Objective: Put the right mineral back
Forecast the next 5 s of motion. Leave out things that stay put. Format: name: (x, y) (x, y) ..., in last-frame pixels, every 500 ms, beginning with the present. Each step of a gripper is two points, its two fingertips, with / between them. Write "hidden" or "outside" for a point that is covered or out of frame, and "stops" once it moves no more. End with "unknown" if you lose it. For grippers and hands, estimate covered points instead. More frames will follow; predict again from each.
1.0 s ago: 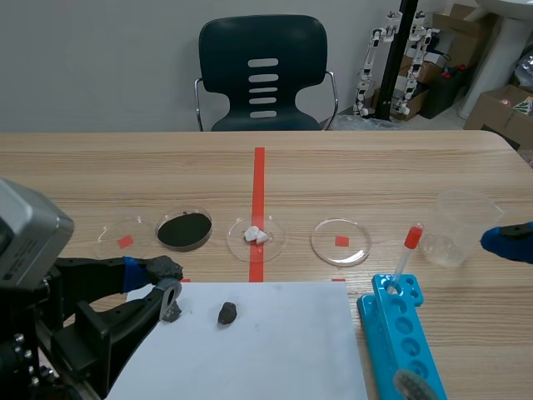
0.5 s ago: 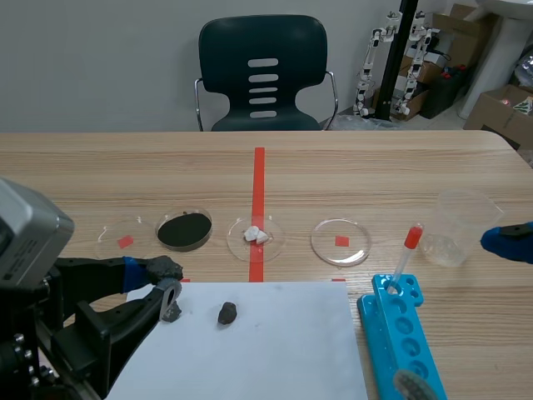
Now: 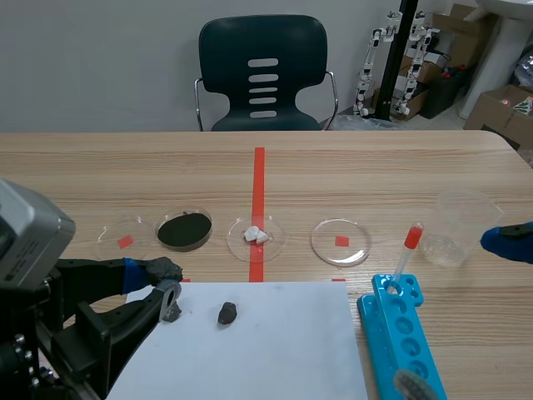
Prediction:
dark gray angular mineral rock: (164, 271) (164, 273) (203, 266) (272, 268) (316, 266) (323, 273) hidden hidden hidden hidden hidden
robot's left gripper: (154, 275)/(165, 283) (154, 276)/(164, 284) (182, 270)/(191, 278) (263, 270)/(272, 278) (308, 266)/(315, 273) (316, 277)/(324, 282) (263, 275)/(272, 277) (283, 291)/(292, 293) (277, 306)/(286, 308) (273, 305)/(290, 309) (263, 297)/(316, 310)

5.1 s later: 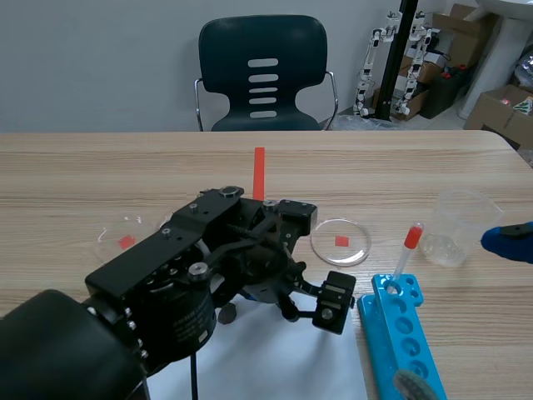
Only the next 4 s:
robot's left gripper: (263, 296)/(322, 310) (246, 269)/(307, 284) (191, 234)/(262, 258) (114, 257)/(179, 296) (96, 254)/(165, 303) stops

